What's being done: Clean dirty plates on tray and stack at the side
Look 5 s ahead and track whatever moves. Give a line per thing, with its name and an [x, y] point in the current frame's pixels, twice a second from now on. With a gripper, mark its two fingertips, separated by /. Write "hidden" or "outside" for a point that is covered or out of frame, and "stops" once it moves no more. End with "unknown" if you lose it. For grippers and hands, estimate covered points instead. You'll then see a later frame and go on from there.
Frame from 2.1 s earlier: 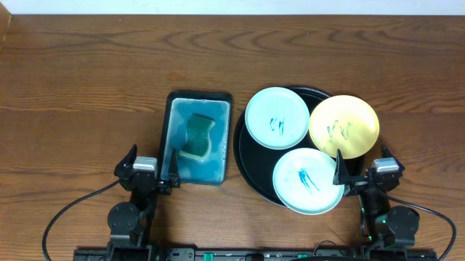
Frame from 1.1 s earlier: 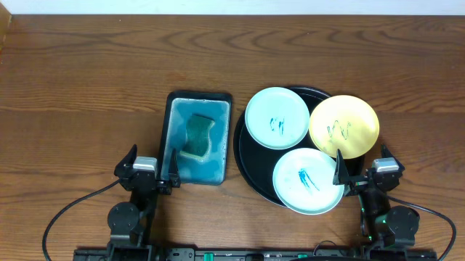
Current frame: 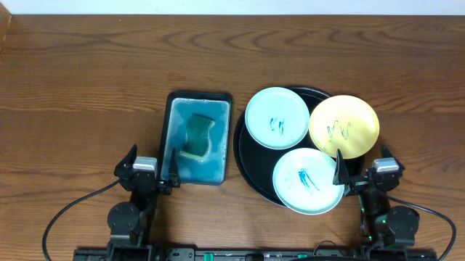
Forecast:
robot's left gripper: [139, 146]/[175, 151] [139, 146]/[175, 151] [139, 146]/[175, 151] [144, 155]/[177, 156] [144, 158]/[178, 157] [144, 156]/[179, 154] [146, 141]/[180, 139] [170, 123]/[196, 124] [186, 132]/[206, 135] [193, 135]/[206, 138] [187, 132]/[207, 136]
robot's right gripper: [338, 150]/[379, 146] [338, 150]/[379, 146] [338, 150]/[378, 146] [336, 151]/[373, 149] [336, 152]/[373, 152] [333, 156]/[369, 159] [329, 157]/[363, 160] stops

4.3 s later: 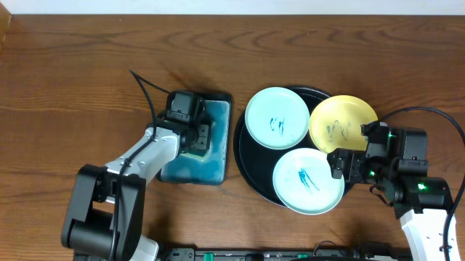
light blue plate: [308, 181] [308, 181] [308, 181] [308, 181] [308, 181] [308, 181] [308, 181] [305, 178] [301, 174] [294, 173] [290, 171]
mint green plate: [277, 118] [277, 118] [277, 118] [277, 118] [277, 118] [277, 118] [277, 118] [277, 116] [277, 113] [277, 110] [278, 108]
robot's left gripper: [189, 134]/[207, 137] [190, 135]/[208, 138] [186, 124]/[206, 128] [195, 135]/[204, 136] [199, 135]/[201, 136] [199, 135]/[201, 136] [199, 135]/[201, 136] [199, 135]/[201, 136] [199, 136]/[201, 136] [199, 136]/[200, 136] [195, 143]/[197, 143]
robot's right gripper: [328, 156]/[363, 159] [328, 156]/[363, 159] [328, 156]/[363, 159] [328, 156]/[363, 159] [328, 156]/[363, 160] [330, 163]/[355, 166] [328, 168]/[348, 172] [330, 171]/[343, 174] [332, 173]/[332, 173] [330, 174]/[330, 174] [322, 171]/[322, 171]

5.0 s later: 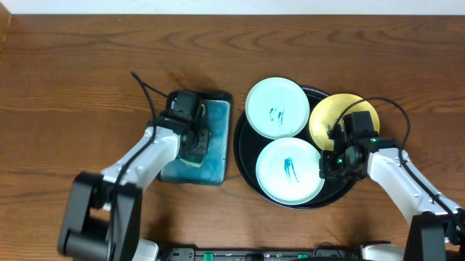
green and yellow sponge: [195, 140] [193, 129] [194, 122] [204, 124] [211, 127] [212, 119] [214, 104] [217, 100] [204, 111] [187, 125] [204, 132]
robot's left gripper: [195, 143]/[197, 143] [195, 125]/[197, 126] [197, 120]/[199, 120] [206, 119]/[207, 119] [211, 124]/[212, 124] [211, 122]/[212, 122] [213, 97]/[214, 98] [215, 97]/[216, 98] [211, 104]/[211, 105] [188, 122]/[190, 122] [202, 128]/[204, 128]

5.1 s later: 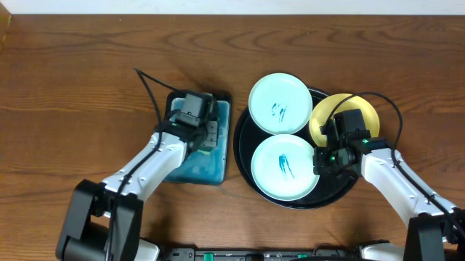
green and yellow sponge: [207, 133] [221, 141] [220, 139] [228, 134] [274, 146] [291, 166] [278, 159] [276, 149] [274, 149] [272, 151] [263, 145]
robot's left gripper: [205, 130]/[207, 130] [219, 137]/[221, 137] [219, 134]/[221, 134] [231, 118]/[233, 119] [282, 141]/[284, 142] [294, 168]/[296, 169] [273, 154]/[275, 154] [273, 139]/[275, 140] [288, 166]/[290, 166] [268, 150]/[270, 151] [259, 141]/[261, 141]

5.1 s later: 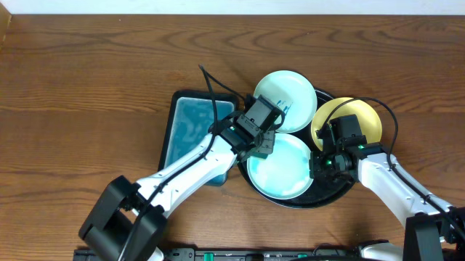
green and yellow sponge: [262, 143] [289, 157] [282, 157] [276, 148] [291, 158] [287, 163] [260, 151] [228, 136] [212, 140] [205, 144] [205, 145]
robot's left gripper: [262, 136]/[264, 136] [286, 154]/[288, 155] [275, 154]/[277, 154] [267, 141]/[269, 141] [293, 155]/[295, 156] [280, 157]/[282, 158] [260, 146]/[261, 147] [217, 126]/[219, 126] [200, 134]/[202, 134] [202, 142]/[204, 142] [202, 142]/[204, 142]
robot's right gripper: [312, 169]/[312, 169] [313, 169]/[313, 169] [313, 169]/[313, 169] [312, 168]/[312, 168] [313, 168]/[313, 168] [313, 168]/[313, 168] [308, 169]/[318, 170] [294, 165]/[324, 167] [309, 168]/[309, 168] stops

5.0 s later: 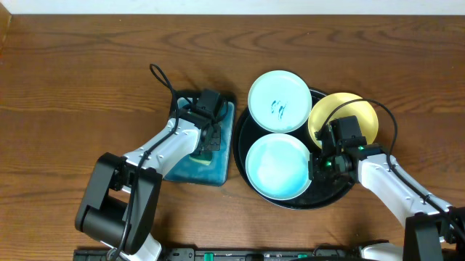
light blue plate: [279, 167] [287, 161] [305, 152] [312, 145] [309, 147] [306, 144] [306, 138] [301, 129] [297, 124] [293, 119] [301, 125]
robot's right gripper: [310, 170]/[310, 170] [322, 160]/[322, 160] [339, 155]/[339, 155] [346, 148]/[346, 148] [343, 147]/[343, 147] [340, 142]/[340, 142] [337, 131]/[337, 131] [319, 117]/[319, 117] [313, 114]/[313, 114] [313, 114]/[313, 114] [328, 118]/[328, 118]

